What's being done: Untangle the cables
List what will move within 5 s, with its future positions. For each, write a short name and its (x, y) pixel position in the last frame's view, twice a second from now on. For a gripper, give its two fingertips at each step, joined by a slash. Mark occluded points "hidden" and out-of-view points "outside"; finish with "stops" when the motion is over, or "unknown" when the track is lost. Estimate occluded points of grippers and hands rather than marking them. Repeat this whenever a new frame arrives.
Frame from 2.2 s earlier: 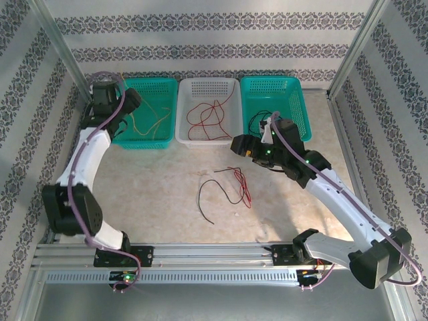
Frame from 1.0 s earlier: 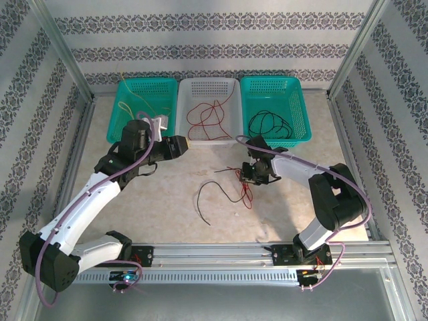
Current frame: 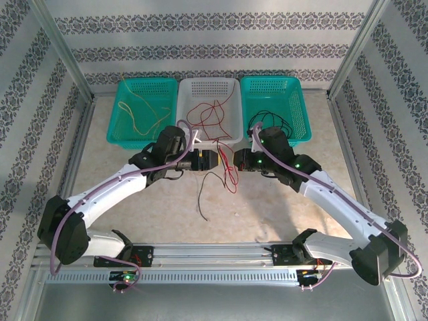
red cable: (227, 167) (223, 162) (222, 159) (226, 160) (231, 156) (250, 137) (249, 135) (249, 134) (248, 134) (244, 142) (223, 123)
black cable: (213, 177) (211, 174) (210, 173) (208, 177) (206, 183) (218, 173) (219, 173) (218, 173) (219, 171) (211, 177) (201, 181)
robot's left gripper: (209, 160)/(220, 160) (214, 153)/(220, 153) (209, 153)/(209, 153) (209, 164)/(210, 163) (205, 172)/(209, 171) (201, 174)/(209, 174) (210, 164)/(218, 165) (212, 162)/(221, 165) (218, 163)/(222, 165) (210, 163)/(210, 163) (174, 147)/(174, 147)
robot's right gripper: (233, 158)/(234, 158) (228, 156)/(228, 156) (249, 142)/(249, 142) (264, 137)/(264, 137) (275, 129)/(275, 129) (280, 119)/(281, 119) (277, 118)/(277, 118) (276, 116)/(277, 116) (275, 113)/(275, 113) (314, 132)/(314, 132) (328, 146)/(328, 146)

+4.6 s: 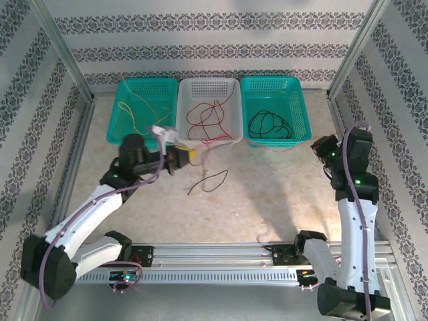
red cable: (243, 144) (218, 117) (209, 96) (211, 80) (193, 63) (202, 65) (220, 75) (214, 104) (210, 110) stops
black cable: (209, 179) (199, 181) (195, 184) stops
robot's left gripper: (195, 153)/(195, 153) (175, 147)/(175, 147) (180, 137)/(180, 137) (180, 125)/(180, 125) (178, 105)/(178, 105) (189, 102)/(189, 102) (201, 105)/(201, 105) (193, 114)/(204, 109) (171, 123)/(189, 120) (156, 155)/(170, 152) (153, 176)/(167, 170)
robot's right gripper: (319, 141)/(319, 142) (323, 143)/(323, 143) (253, 130)/(264, 137) (232, 126)/(244, 129) (232, 132)/(245, 136) (234, 134)/(246, 138) (236, 137)/(249, 140) (237, 135)/(250, 138) (226, 145)/(240, 147) (211, 179)/(223, 177) (181, 201)/(192, 196)

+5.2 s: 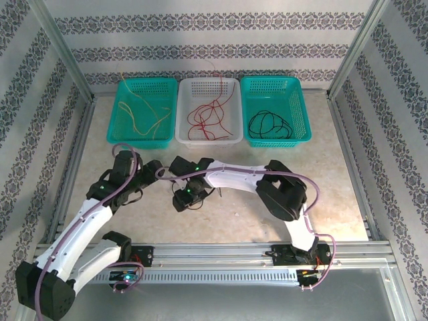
black cable: (195, 187) (196, 186) (199, 170) (225, 142) (250, 123) (274, 103) (282, 100) (270, 118) (268, 122) stops
robot's left gripper: (147, 175)/(160, 168) (148, 178)/(159, 170) (175, 161)/(183, 155) (193, 163)/(201, 158) (197, 162)/(205, 158) (197, 163)/(206, 159) (197, 162)/(207, 159) (188, 150)/(205, 148) (150, 150)/(175, 153) (121, 150)/(146, 148) (122, 154)/(145, 153)
robot's right gripper: (180, 208)/(190, 203) (185, 206)/(185, 206) (187, 166)/(187, 166) (214, 129)/(215, 129) (267, 94)/(267, 94) (281, 80)/(281, 80) (277, 74)/(284, 78) (285, 90)/(296, 94) (282, 146)/(306, 151) (294, 162)/(318, 169) (278, 153)/(301, 154)

